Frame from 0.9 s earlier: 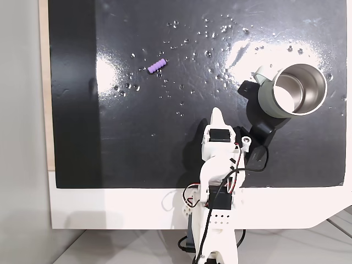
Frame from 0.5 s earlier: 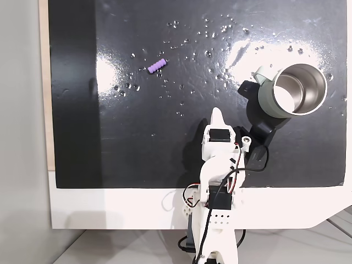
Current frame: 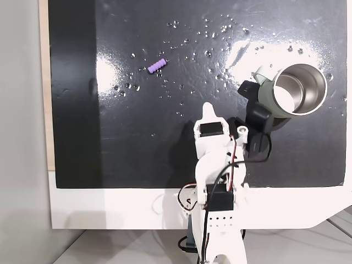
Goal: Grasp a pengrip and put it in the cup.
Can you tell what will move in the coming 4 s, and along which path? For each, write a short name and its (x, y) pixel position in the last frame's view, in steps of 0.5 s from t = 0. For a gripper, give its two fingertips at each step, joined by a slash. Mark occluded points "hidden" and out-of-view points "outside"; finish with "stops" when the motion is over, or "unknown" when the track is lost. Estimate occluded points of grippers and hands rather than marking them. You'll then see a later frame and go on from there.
purple pengrip: (157, 66) (157, 66) hidden hidden hidden hidden hidden hidden (293, 90)
gripper: (206, 107)/(206, 107) (183, 82)/(180, 66) (159, 76)/(156, 59) (158, 74)/(155, 58) (160, 73)/(158, 59) (159, 74)/(159, 71) (159, 63)/(159, 63) (213, 67)/(213, 67) (298, 93)/(298, 93)

